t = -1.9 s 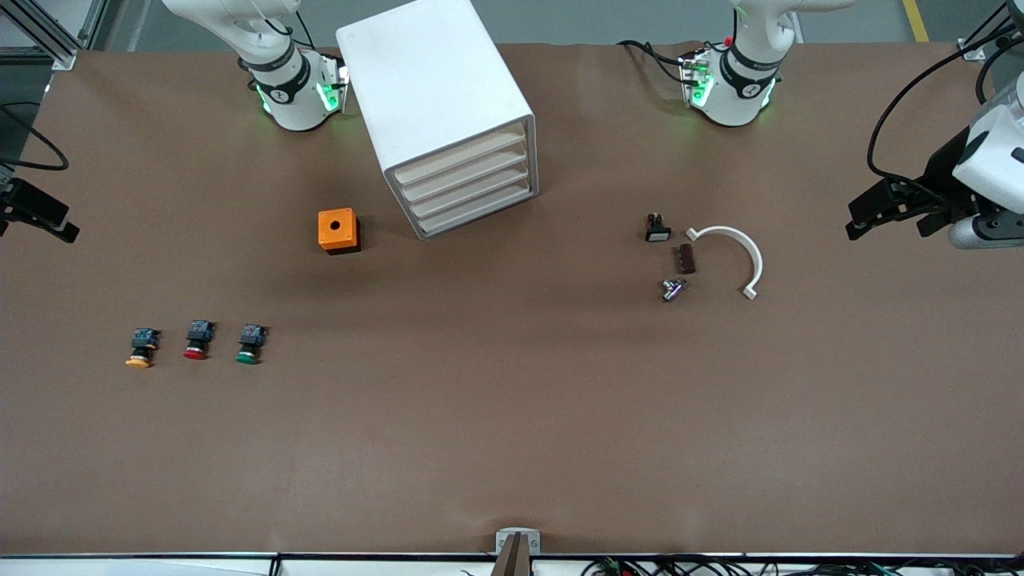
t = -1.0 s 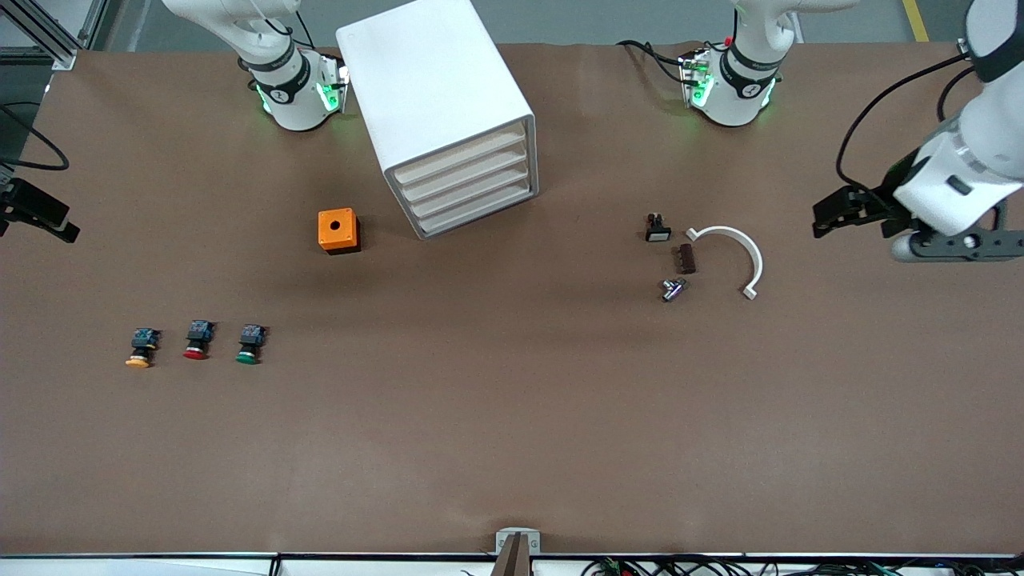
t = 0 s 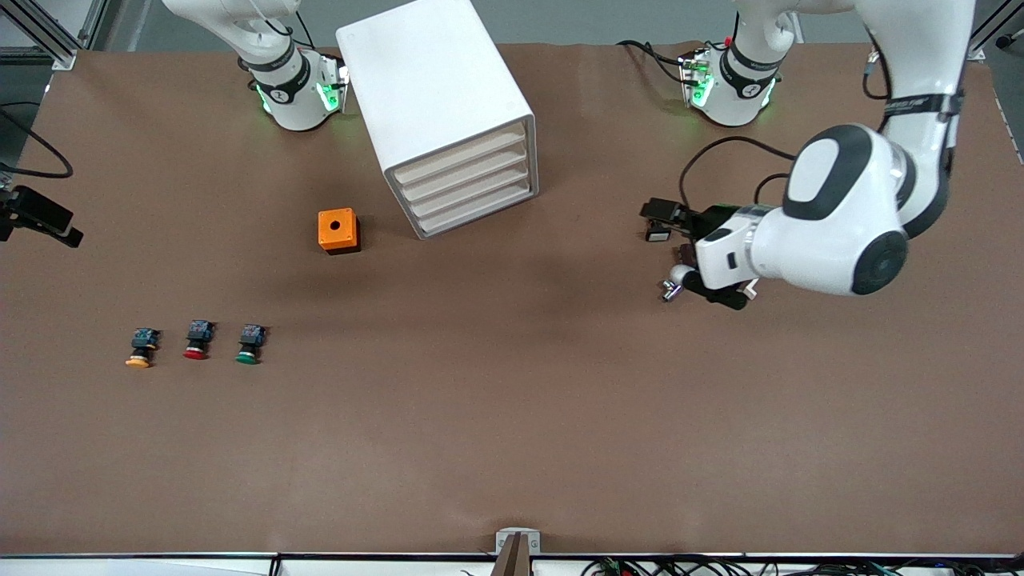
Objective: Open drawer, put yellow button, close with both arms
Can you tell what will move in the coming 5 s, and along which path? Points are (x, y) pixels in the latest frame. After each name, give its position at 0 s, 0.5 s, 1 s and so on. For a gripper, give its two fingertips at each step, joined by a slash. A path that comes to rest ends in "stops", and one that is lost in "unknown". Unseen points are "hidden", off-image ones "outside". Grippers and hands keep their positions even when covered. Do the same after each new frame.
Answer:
yellow push button: (142, 347) (142, 347) (142, 347) (142, 347) (142, 347) (142, 347) (142, 347) (142, 347) (142, 348) (127, 342) (126, 310)
white cabinet drawer: (440, 102) (440, 102) (440, 102) (440, 102) (440, 102) (440, 102) (440, 102) (440, 102) (450, 127) (468, 174) (475, 189)
robot's left gripper: (645, 211)/(684, 230) (561, 212)/(590, 234) (510, 186)/(529, 208) (487, 168)/(500, 190) (479, 156)/(487, 174) (461, 138)/(466, 154) (457, 143)/(460, 151) (457, 148)/(457, 150) (464, 172)/(465, 174) (483, 215)/(483, 217) (494, 230)/(498, 238)
robot's right gripper: (11, 235)/(76, 241) (20, 250)/(86, 258) (30, 290)/(88, 297) (45, 317)/(98, 322) (80, 322)/(127, 327) (104, 329)/(148, 334) (120, 334)/(161, 339) (132, 336)/(155, 340) (135, 338)/(153, 340) (120, 333)/(140, 335) (115, 295)/(136, 299)

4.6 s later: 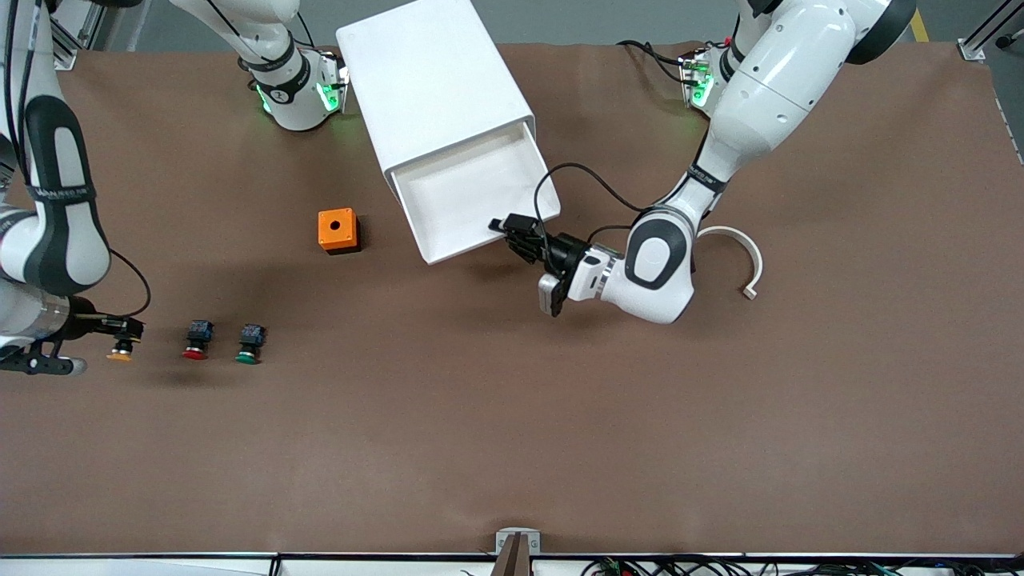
yellow push button: (123, 341) (127, 302) (189, 260) (305, 216) (395, 198) (445, 204) (463, 209) (474, 213) (479, 212) (480, 211) (474, 197)
robot's left gripper: (488, 224)/(488, 226) (497, 229)/(504, 239) (534, 232)/(562, 244) (616, 265)/(651, 277) (645, 293)/(689, 310) (647, 319)/(696, 329) (636, 333)/(687, 332) (596, 320)/(644, 308) (570, 309)/(618, 295) (521, 288)/(566, 273) (492, 257)/(537, 244)
robot's right gripper: (115, 327)/(135, 329) (122, 285)/(144, 290) (191, 236)/(213, 246) (315, 191)/(333, 207) (407, 171)/(420, 191) (461, 185)/(471, 204) (480, 190)/(489, 209) (485, 194)/(494, 212) (463, 169)/(485, 214) (352, 122)/(387, 171) (189, 115)/(240, 153)

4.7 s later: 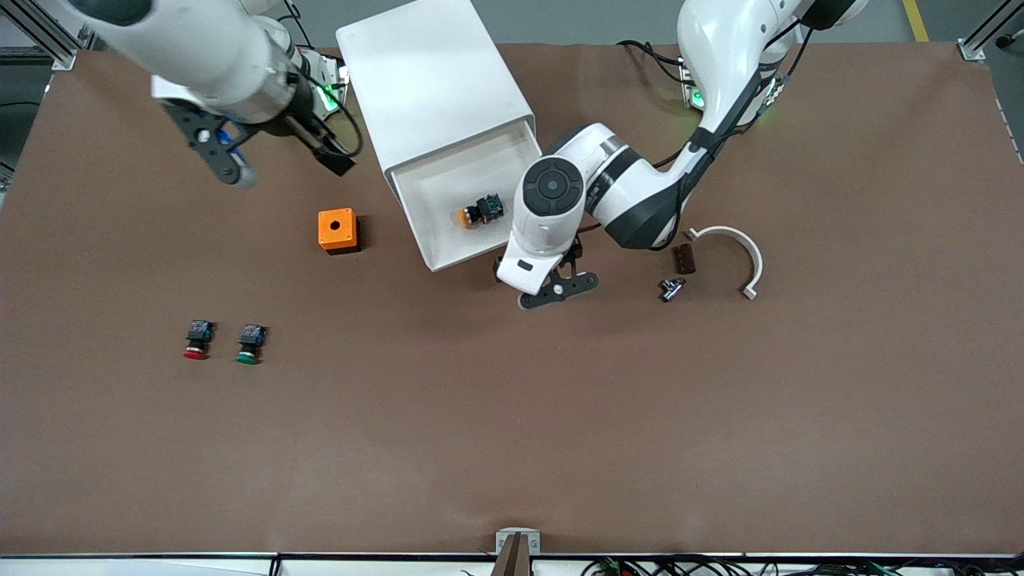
yellow push button: (480, 211) (470, 189) (460, 168) hidden hidden hidden hidden hidden hidden hidden hidden
white cabinet drawer: (475, 190) (465, 166) (456, 142) (442, 107) stops
robot's left gripper: (512, 278)/(557, 264) (483, 246)/(527, 232) (465, 217)/(509, 204) (449, 188)/(492, 176) (444, 177)/(487, 166) (449, 189)/(493, 177) (533, 263)/(582, 259) (632, 311)/(683, 317) (740, 315)/(797, 324) (836, 292)/(902, 299) (840, 252)/(907, 249)
robot's right gripper: (309, 112)/(348, 160) (132, 122)/(189, 154) (68, 162)/(128, 179) (60, 200)/(122, 209) (49, 204)/(110, 208) (38, 199)/(101, 201) (21, 191)/(88, 188) (19, 188)/(87, 186) (22, 186)/(89, 187) (23, 184)/(90, 188) (9, 182)/(78, 186)

